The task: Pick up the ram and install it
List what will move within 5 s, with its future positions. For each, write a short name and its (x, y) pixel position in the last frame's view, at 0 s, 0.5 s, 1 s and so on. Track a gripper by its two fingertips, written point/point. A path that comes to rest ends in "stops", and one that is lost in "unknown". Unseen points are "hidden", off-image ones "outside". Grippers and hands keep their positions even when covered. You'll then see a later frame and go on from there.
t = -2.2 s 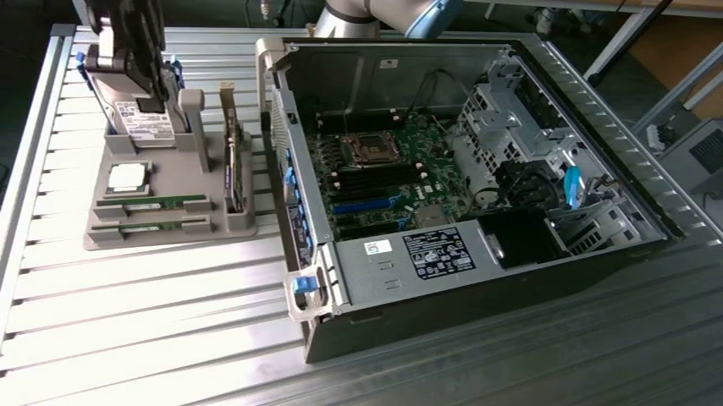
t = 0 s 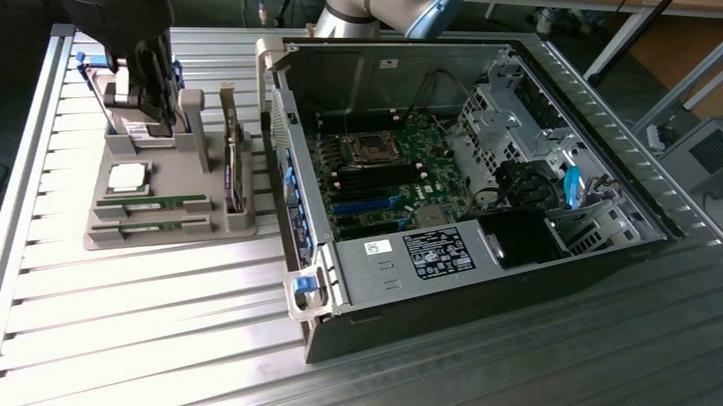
gripper: (164, 126)/(162, 134) (166, 130)/(164, 138) (167, 132)/(164, 140) (167, 134)/(165, 142) (168, 136)/(166, 144) (168, 137)/(166, 145) (169, 138)/(167, 147) (169, 140)/(167, 149) (170, 142)/(168, 151) stops

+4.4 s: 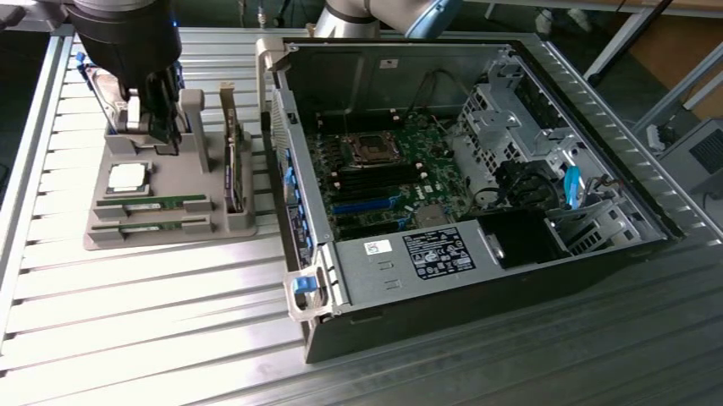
gripper: (170, 144)/(168, 152) (171, 146)/(169, 154) (172, 148)/(170, 157) (172, 150)/(171, 158) (173, 152)/(171, 160) (174, 154)/(172, 163) (174, 156)/(173, 164) (175, 158)/(173, 166) stops

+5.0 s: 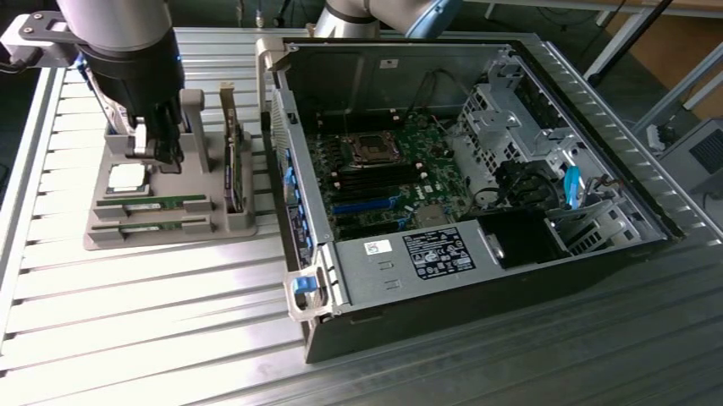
gripper: (174, 162)/(172, 171) (168, 165)/(166, 173) (164, 167)/(162, 175) (162, 169)/(160, 178) (161, 172)/(159, 180) (160, 173)/(158, 181) (159, 175)/(157, 183) (159, 176)/(157, 184) (159, 178)/(157, 186) stops

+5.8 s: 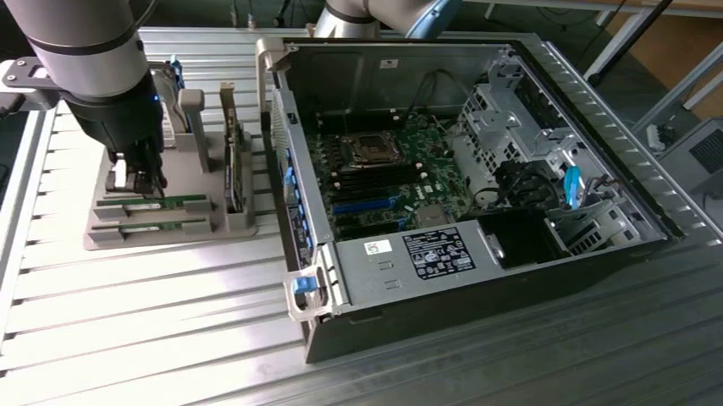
gripper: (157, 188)/(155, 197) (157, 192)/(155, 200) (158, 193)/(156, 201) (159, 197)/(157, 205) (159, 206)/(157, 215) (159, 211)/(157, 220) (159, 215)/(157, 223) stops

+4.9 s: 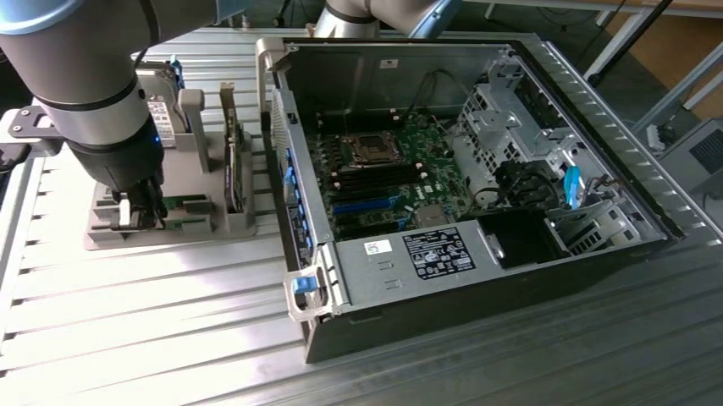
green RAM stick: (150, 228) (150, 227) (150, 227) (150, 227) (149, 225) (147, 220) (145, 216) (143, 213) (140, 210) (138, 208) (137, 205)
gripper: (157, 219)/(156, 227) (156, 220)/(154, 228) (155, 224)/(155, 224) (155, 224)/(155, 224) (154, 222)/(154, 223) (152, 219)/(152, 219) (150, 216)/(150, 216) (149, 213)/(148, 213) (146, 208)/(146, 209) stops

